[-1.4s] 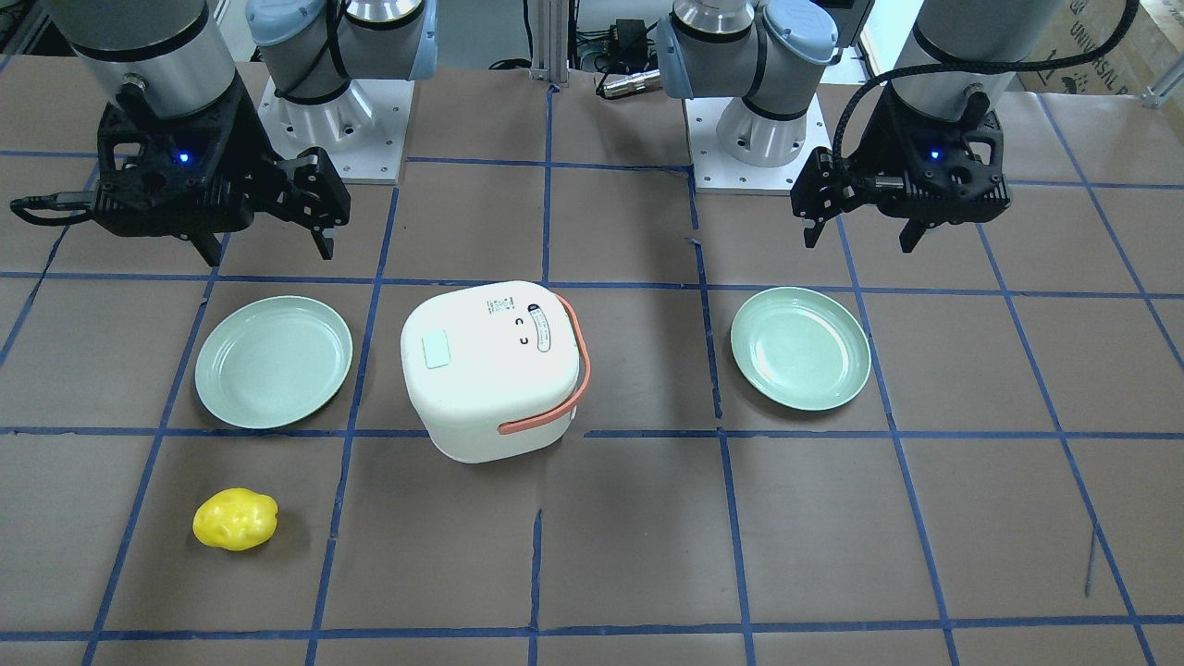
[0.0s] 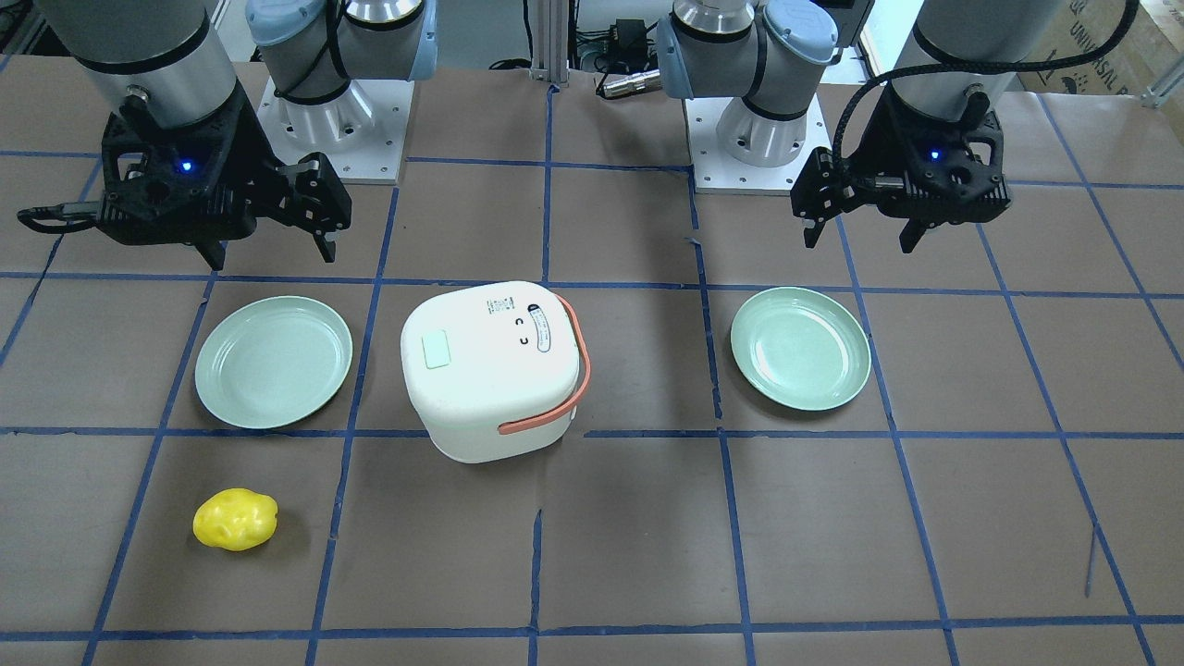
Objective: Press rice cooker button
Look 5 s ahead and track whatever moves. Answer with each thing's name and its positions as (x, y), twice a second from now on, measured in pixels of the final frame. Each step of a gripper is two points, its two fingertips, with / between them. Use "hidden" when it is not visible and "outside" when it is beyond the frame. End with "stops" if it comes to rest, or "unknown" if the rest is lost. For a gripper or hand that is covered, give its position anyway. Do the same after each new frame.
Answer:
robot's right gripper: (328, 258)/(226, 263) (329, 259)/(228, 264) (330, 257)/(228, 262) (393, 251)/(318, 252) (418, 281)/(413, 281) (422, 321)/(421, 321) (424, 336)/(423, 336) (426, 340)/(425, 340) (428, 349)/(428, 349) (430, 354)/(429, 354) (434, 325)/(414, 328)

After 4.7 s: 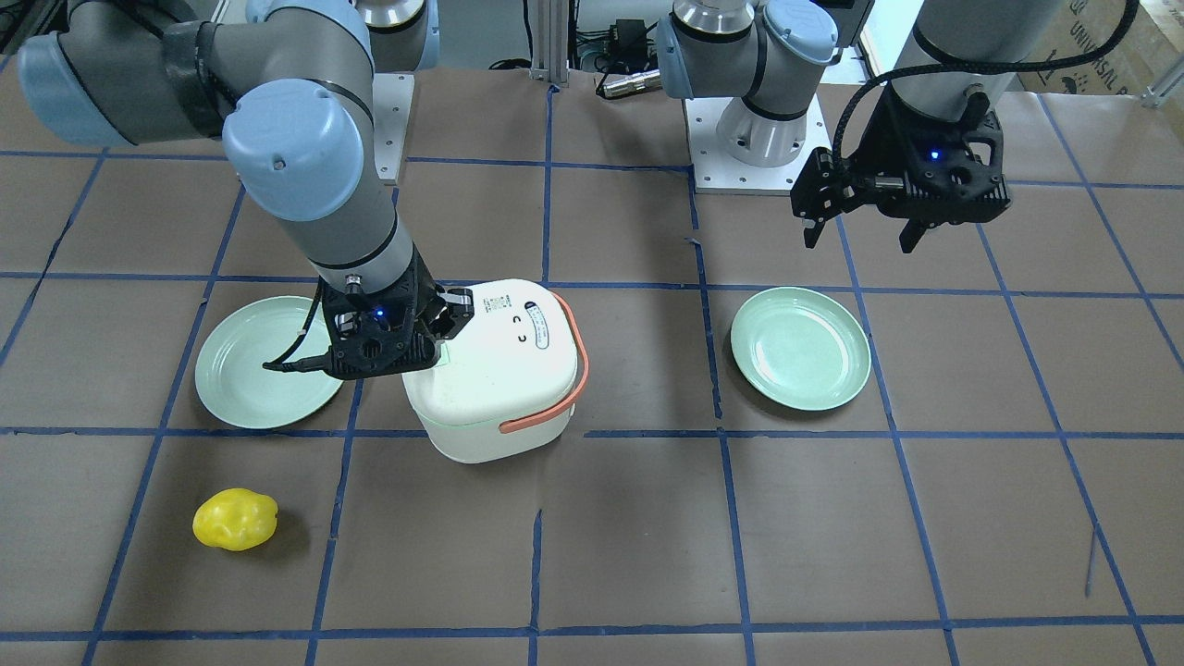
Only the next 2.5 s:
robot's right gripper: (430, 351)/(427, 352) (426, 306)/(378, 312) (351, 287)/(244, 295) stops

